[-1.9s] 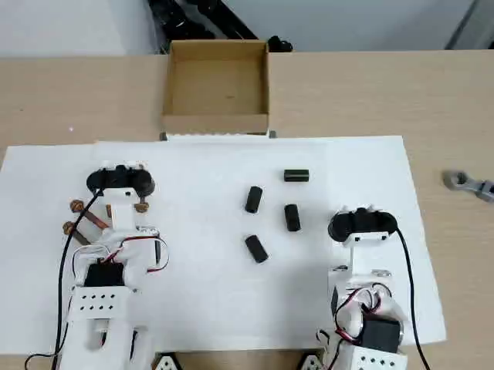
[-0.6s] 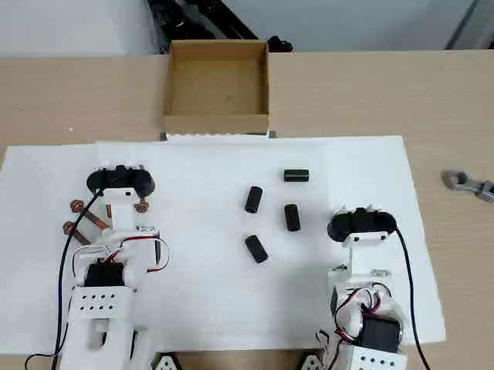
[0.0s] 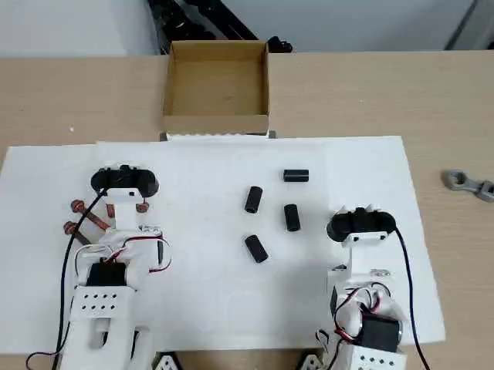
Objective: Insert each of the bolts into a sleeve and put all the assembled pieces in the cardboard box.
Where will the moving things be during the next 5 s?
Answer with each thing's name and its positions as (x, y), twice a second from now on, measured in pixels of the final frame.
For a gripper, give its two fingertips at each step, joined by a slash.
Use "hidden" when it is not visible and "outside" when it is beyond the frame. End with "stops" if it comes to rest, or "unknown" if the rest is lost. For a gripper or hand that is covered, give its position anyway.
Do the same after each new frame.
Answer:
left gripper: (123, 231)/(133, 231) (123, 231)/(133, 231) (99, 223)/(111, 221) (75, 202)/(96, 198) (75, 173)/(105, 165) (87, 184)/(113, 175) (88, 189)/(110, 181) (91, 186)/(112, 178) (96, 187)/(116, 181) (102, 185)/(115, 182) (94, 178)/(105, 175)
right gripper: (347, 261)/(356, 262) (326, 261)/(336, 259) (347, 238)/(366, 236) (349, 225)/(382, 222) (347, 223)/(386, 212) (342, 234)/(381, 217) (342, 234)/(381, 217) (341, 234)/(379, 216) (340, 234)/(378, 216) (339, 234)/(377, 216) (327, 213)/(362, 194)

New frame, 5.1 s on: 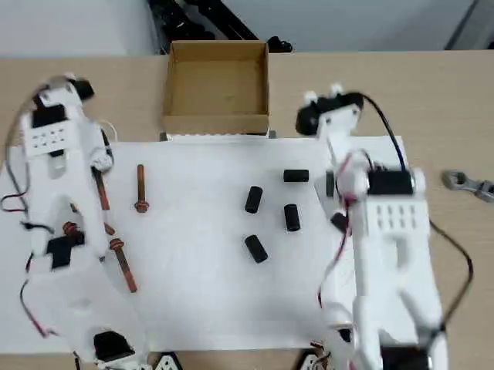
rusty flanged bolt: (100, 185) (92, 214) (98, 246) (98, 246) (98, 246) (98, 246) (97, 244) (91, 230) (93, 191) (139, 150) (147, 132)
black cylindrical sleeve: (296, 176) (296, 176) (296, 176) (296, 176) (296, 175) (295, 173) hidden (323, 101) (333, 209) (285, 188) (278, 163)
left gripper: (92, 177)/(103, 173) (84, 204)/(95, 201) (90, 234)/(102, 233) (90, 234)/(102, 233) (90, 234)/(102, 233) (91, 235)/(103, 234) (90, 233)/(102, 231) (83, 217)/(95, 215) (82, 177)/(96, 174) (125, 133)/(142, 130) (131, 114)/(150, 111)
right gripper: (324, 208)/(358, 188) (299, 176)/(318, 152) (299, 183)/(310, 157) (299, 187)/(308, 161) (299, 186)/(306, 163) (298, 181)/(302, 167) (299, 179)/(304, 165) (321, 112)/(335, 96) (325, 217)/(343, 211) (276, 196)/(294, 190) (269, 170)/(288, 166)

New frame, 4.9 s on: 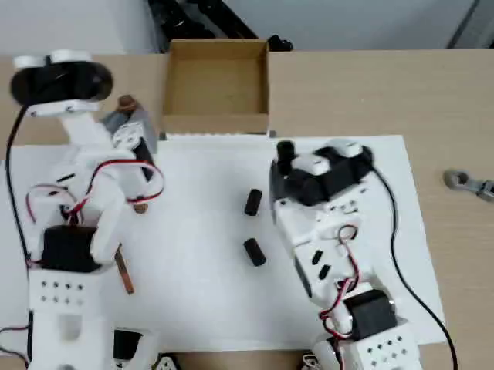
rusty flanged bolt: (137, 133) (190, 131) (216, 128) (213, 128) (210, 128) (220, 131) (243, 134) (250, 136) (248, 138) (240, 136) (253, 145)
black cylindrical sleeve: (286, 157) (247, 185) (230, 196) (231, 191) (266, 185) (262, 187) (256, 193) (259, 191) (261, 189) (264, 187) (265, 187)
left gripper: (120, 114)/(139, 111) (176, 113)/(193, 112) (201, 109)/(219, 108) (196, 110)/(214, 108) (194, 109)/(212, 108) (205, 113)/(223, 112) (229, 115)/(247, 114) (235, 117)/(254, 115) (234, 118)/(253, 116) (224, 116)/(245, 114) (238, 124)/(259, 123)
right gripper: (277, 164)/(296, 161) (239, 193)/(256, 186) (223, 204)/(240, 196) (224, 200)/(241, 191) (258, 193)/(276, 187) (255, 195)/(272, 187) (248, 201)/(266, 192) (251, 198)/(269, 190) (253, 196)/(271, 188) (255, 195)/(273, 186) (257, 194)/(274, 186)

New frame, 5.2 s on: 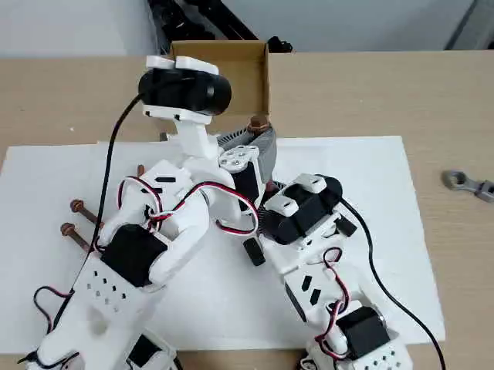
rusty flanged bolt: (264, 152) (247, 136) (254, 144) (258, 155) (258, 172) (262, 189) hidden hidden (234, 76) (231, 80) (233, 86)
black cylindrical sleeve: (266, 187) (264, 187) (263, 187) (263, 187) hidden hidden hidden hidden (232, 73) (229, 77) (232, 85)
left gripper: (250, 130)/(270, 130) (231, 116)/(250, 116) (239, 124)/(258, 124) (244, 136)/(263, 137) (243, 152)/(266, 156) (235, 160)/(274, 169) (136, 139)/(156, 142) (119, 165)/(131, 165) (115, 187)/(130, 187) (115, 196)/(139, 196) (116, 198)/(143, 197)
right gripper: (257, 194)/(275, 186) (255, 195)/(273, 187) (255, 195)/(273, 186) (254, 195)/(272, 186) (254, 195)/(272, 187) (255, 195)/(273, 187) (258, 193)/(274, 185) (249, 142)/(264, 135) (228, 81)/(241, 74) (225, 84)/(238, 77) (228, 92)/(242, 84)

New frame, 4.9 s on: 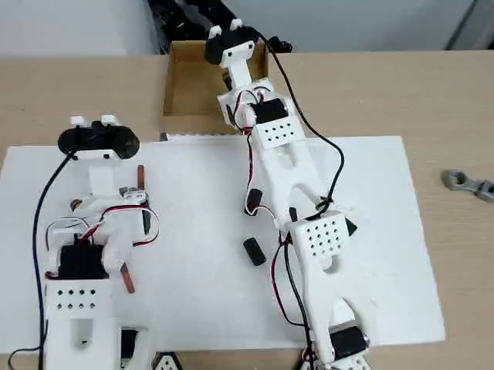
rusty flanged bolt: (233, 86) hidden (244, 109) stops
black cylindrical sleeve: (232, 85) hidden (241, 107) stops
rusty flanged bolt: (92, 217) (92, 217) (92, 217) (92, 217) (92, 217) (92, 217) (93, 217) (93, 217) (88, 213) (66, 200) (63, 210)
left gripper: (116, 198)/(143, 197) (116, 198)/(144, 197) (77, 192)/(106, 183) (68, 194)/(91, 181) (71, 206)/(92, 196) (72, 209)/(96, 197) (77, 213)/(99, 200) (78, 215)/(98, 201) (76, 209)/(86, 201) (54, 192)/(65, 186) (52, 202)/(63, 197)
right gripper: (228, 91)/(240, 84) (228, 96)/(249, 85) (248, 94)/(270, 84) (278, 137)/(303, 128) (300, 172)/(325, 161) (303, 177)/(328, 166) (303, 177)/(328, 166) (303, 177)/(327, 166) (307, 182)/(332, 171) (326, 212)/(353, 199) (337, 258)/(372, 231)

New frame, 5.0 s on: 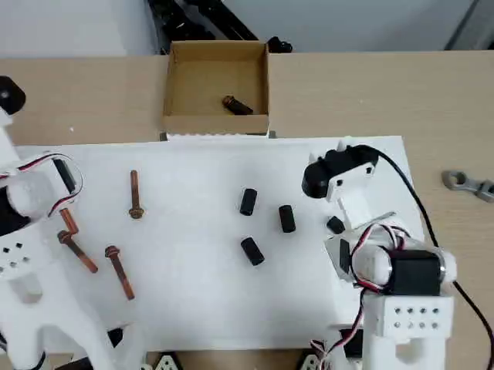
rusty flanged bolt: (63, 210) (63, 211) (62, 224) (62, 224) (61, 224) (61, 224) (61, 224) (60, 222) (57, 214) (53, 205) (77, 178)
black cylindrical sleeve: (340, 228) (340, 228) (340, 228) (340, 228) (340, 228) hidden hidden (335, 220) (329, 187) (324, 155) (279, 89)
left gripper: (52, 202)/(63, 197) (52, 203)/(63, 197) (51, 215)/(62, 210) (51, 215)/(62, 210) (51, 215)/(61, 210) (50, 215)/(61, 210) (50, 215)/(61, 210) (49, 213)/(60, 208) (46, 205)/(57, 199) (42, 196)/(53, 191) (66, 168)/(77, 163)
right gripper: (337, 258)/(372, 231) (353, 244)/(378, 217) (336, 250)/(356, 221) (338, 247)/(359, 219) (338, 245)/(358, 218) (333, 244)/(352, 217) (334, 242)/(350, 219) (332, 229)/(343, 219) (322, 199)/(337, 195) (312, 169)/(331, 171) (268, 109)/(289, 103)

